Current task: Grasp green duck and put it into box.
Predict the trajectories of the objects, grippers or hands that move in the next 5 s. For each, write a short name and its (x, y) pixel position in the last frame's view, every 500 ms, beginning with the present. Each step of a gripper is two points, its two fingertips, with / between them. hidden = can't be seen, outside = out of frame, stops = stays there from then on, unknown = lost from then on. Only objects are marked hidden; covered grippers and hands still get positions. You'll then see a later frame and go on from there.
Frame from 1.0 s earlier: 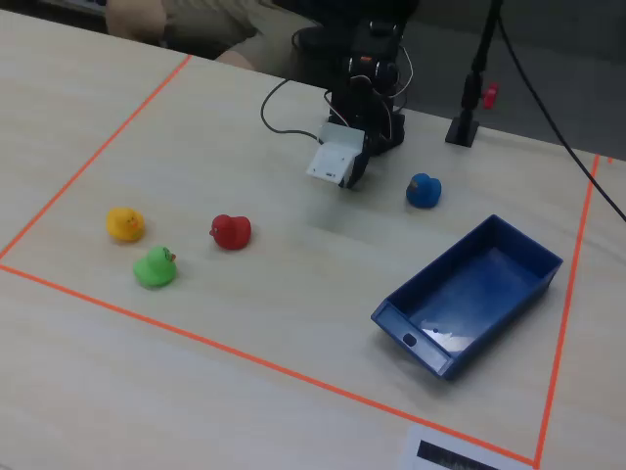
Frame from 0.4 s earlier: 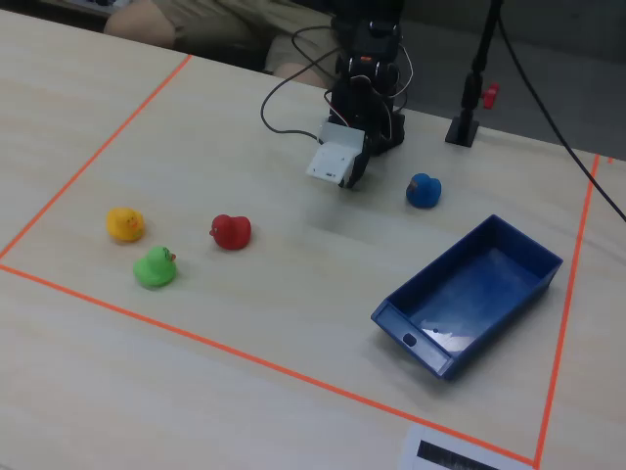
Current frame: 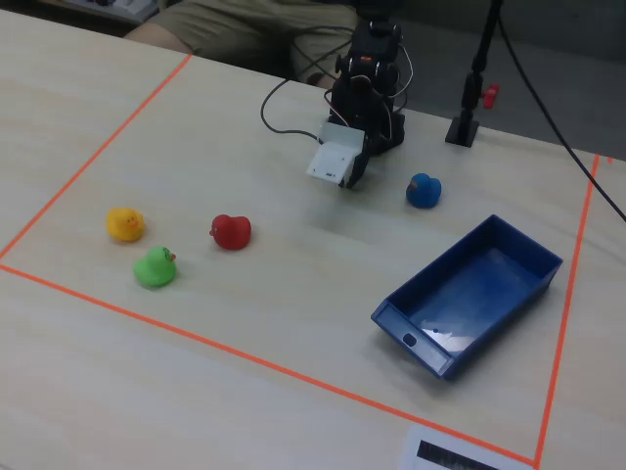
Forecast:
gripper: (344, 187)/(344, 187) (344, 187)/(344, 187) (344, 187)/(344, 187) (344, 187)/(344, 187) (343, 187)/(344, 187) (344, 187)/(344, 187) (306, 161)/(323, 169) (189, 85)/(217, 104) (128, 119)/(154, 144) (124, 196)/(149, 221) (119, 225)/(143, 250)

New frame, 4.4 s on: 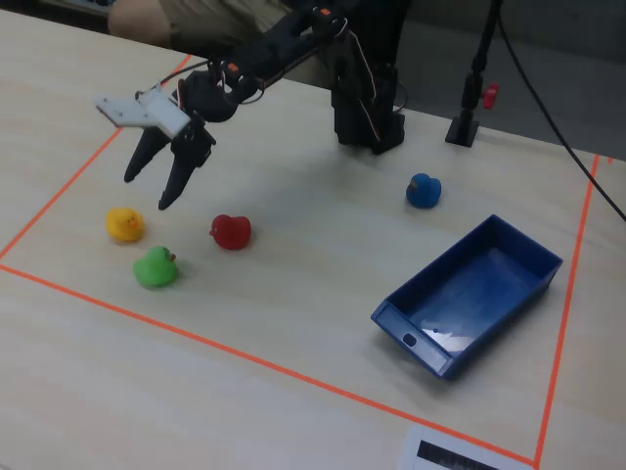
green rubber duck: (155, 267) (155, 267) (155, 267) (155, 267) (155, 267) (155, 268) (164, 244) (357, 197) hidden hidden (514, 274)
gripper: (125, 186)/(150, 211) (118, 219)/(143, 245) (125, 244)/(148, 269) (117, 247)/(137, 272) (133, 262)/(153, 286) (139, 274)/(158, 297) (155, 258)/(159, 264) (346, 215)/(353, 218) (486, 229)/(496, 230) (505, 248)/(548, 249) (406, 161)/(411, 160)

